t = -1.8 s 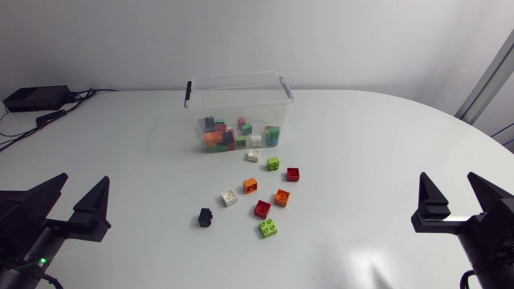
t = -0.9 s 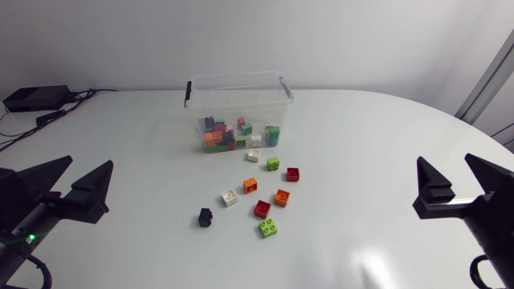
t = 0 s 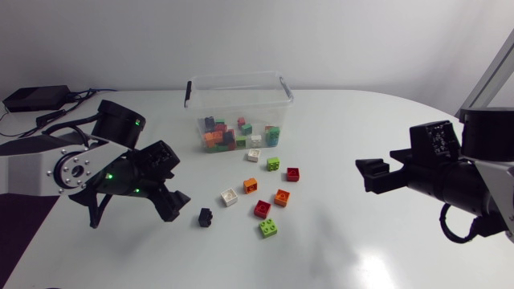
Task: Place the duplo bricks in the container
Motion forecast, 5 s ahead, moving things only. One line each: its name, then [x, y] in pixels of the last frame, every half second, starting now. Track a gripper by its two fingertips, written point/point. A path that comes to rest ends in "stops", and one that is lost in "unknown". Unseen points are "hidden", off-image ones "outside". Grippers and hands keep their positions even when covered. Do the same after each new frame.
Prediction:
black duplo brick: [206, 217] [206, 217] [205, 217] [204, 214] [202, 192] [202, 166] [210, 122] [218, 79] [225, 101] [235, 128] [235, 128]
red duplo brick: [293, 174] [293, 174] [293, 174] [293, 174] [293, 174] [293, 174] hidden hidden hidden hidden [254, 130]
robot's left gripper: [174, 180]/[190, 206] [196, 207]/[194, 241] [208, 210]/[203, 238] [204, 219]/[200, 234] [199, 206]/[196, 219] [199, 162]/[199, 176] [207, 105]/[212, 117] [214, 78]/[222, 87] [196, 57]/[219, 72] [169, 67]/[196, 90] [207, 142]/[222, 170]
robot's right gripper: [351, 168]/[387, 159] [338, 182]/[364, 164] [318, 189]/[339, 171] [303, 180]/[323, 164] [283, 184]/[307, 176] [285, 184]/[304, 179] [293, 171]/[303, 168] [282, 130]/[293, 128] [265, 84]/[276, 82] [253, 87]/[263, 85] [249, 92]/[275, 84]

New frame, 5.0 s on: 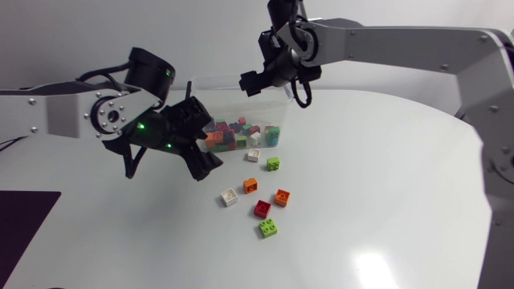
white duplo brick: [229, 197] [229, 197] [229, 198] [229, 193] [229, 164] [231, 118] [232, 82] [240, 108] [246, 134] stops
orange duplo brick: [282, 197] [282, 197] [282, 197] [282, 197] [282, 197] [283, 197] [290, 172] [287, 125] [269, 91] [250, 82] [252, 116]
robot's left gripper: [207, 142]/[222, 170] [217, 180]/[227, 206] [223, 191]/[231, 209] [221, 203]/[225, 212] [219, 172]/[224, 183] [224, 129]/[231, 138] [228, 86]/[237, 93] [218, 71]/[235, 79] [181, 58]/[211, 72] [185, 91]/[211, 113] [223, 152]/[237, 180]
robot's right gripper: [249, 92]/[275, 84] [281, 117]/[311, 104] [295, 164]/[322, 147] [288, 203]/[305, 178] [279, 217]/[292, 193] [279, 207]/[284, 196] [292, 182]/[297, 174] [285, 142]/[291, 134] [264, 94]/[272, 88] [247, 88]/[255, 84] [253, 90]/[276, 78]

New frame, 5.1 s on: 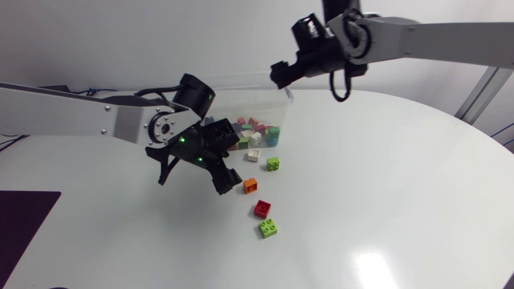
orange duplo brick: [250, 185] [250, 185] hidden [247, 180] [247, 180] [247, 180] [246, 180] [246, 180] [242, 175] [233, 127] [227, 76]
lime green duplo brick: [273, 164] [273, 164] [273, 164] [273, 164] [273, 164] [278, 163] [297, 154] [315, 130] [318, 97] hidden [259, 123]
robot's left gripper: [227, 159]/[241, 187] [241, 169]/[252, 196] [246, 176]/[255, 198] [243, 177]/[248, 188] [225, 167]/[230, 176] [227, 162]/[239, 183] [239, 172]/[251, 197] [244, 175]/[251, 190] [238, 179]/[241, 186] [225, 139]/[229, 145] [225, 84]/[231, 89]
robot's right gripper: [267, 83]/[293, 72] [306, 123]/[332, 116] [290, 151]/[316, 142] [273, 169]/[299, 161] [265, 170]/[289, 163] [270, 170]/[283, 167] [296, 160]/[306, 159] [319, 129]/[329, 129] [310, 104]/[320, 104] [269, 87]/[279, 86] [251, 98]/[273, 94]

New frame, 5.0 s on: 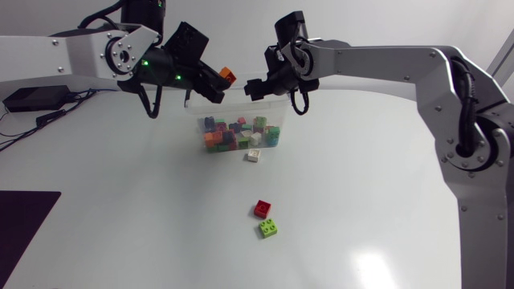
orange duplo brick: [227, 76] [224, 109] [246, 129] [246, 129] [246, 129] [246, 129] [246, 129] [246, 129] [246, 129] [246, 129] [241, 130]
white duplo brick: [254, 155] [254, 155] [254, 155] [254, 155] [254, 155] [254, 157] [277, 151] [313, 124] [317, 83] [287, 64] [268, 88]
red duplo brick: [262, 209] [262, 209] [262, 209] [262, 209] [262, 209] [262, 209] [262, 209] [262, 209] [261, 209] [244, 203] [228, 157]
robot's left gripper: [225, 84]/[231, 89] [220, 78]/[229, 83] [211, 73]/[234, 86] [186, 61]/[215, 80] [180, 104]/[205, 128] [189, 128]/[209, 155] [238, 187]/[241, 220] [258, 194]/[255, 225] [267, 209]/[265, 224] [249, 210]/[247, 221] [224, 169]/[224, 181]
robot's right gripper: [251, 98]/[273, 94] [267, 96]/[293, 87] [268, 145]/[289, 129] [255, 178]/[272, 161] [246, 170]/[261, 154] [247, 165]/[253, 158] [270, 162]/[276, 156] [306, 131]/[313, 124] [306, 91]/[313, 86] [277, 71]/[285, 68] [244, 92]/[258, 86]

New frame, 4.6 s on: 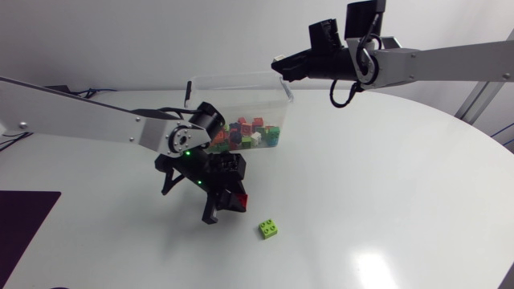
orange duplo brick: [246, 129] [240, 130] [234, 130] stops
white duplo brick: [280, 61] [265, 95] [249, 128] stops
red duplo brick: [239, 201] [226, 146] [212, 90] [220, 103] [228, 117] [231, 122] stops
lime green duplo brick: [268, 228] [268, 228] [268, 228] [268, 228] [268, 228] [268, 228] [268, 228] [272, 230] [274, 182] [272, 106] [264, 65]
robot's left gripper: [245, 204]/[243, 215] [223, 158]/[223, 169] [216, 92]/[221, 100] [217, 69]/[223, 75] [200, 67]/[224, 79] [175, 44]/[206, 59] [137, 55]/[176, 68] [114, 75]/[155, 89] [86, 105]/[132, 117] [71, 132]/[119, 144] [68, 161]/[116, 171]
robot's right gripper: [270, 70]/[278, 68] [242, 94]/[259, 87] [260, 102]/[283, 89] [268, 182]/[288, 161] [272, 242]/[273, 205] [279, 247]/[268, 212] [277, 244]/[264, 219] [273, 241]/[267, 230] [276, 186]/[273, 174] [265, 113]/[269, 104] [255, 68]/[263, 62]

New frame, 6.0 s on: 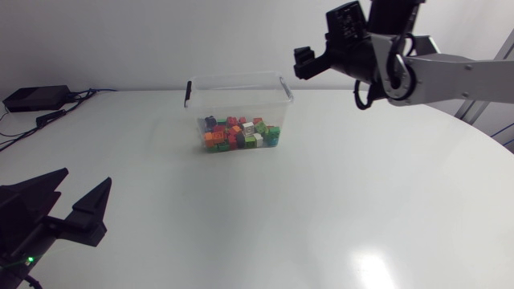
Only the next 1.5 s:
robot's left gripper: [72, 173]/[117, 184] [69, 174]/[115, 185] [60, 169]/[106, 178] [59, 172]/[105, 177]
robot's right gripper: [291, 58]/[324, 43] [361, 94]/[403, 81] [406, 121]/[456, 111] [412, 148]/[464, 139]

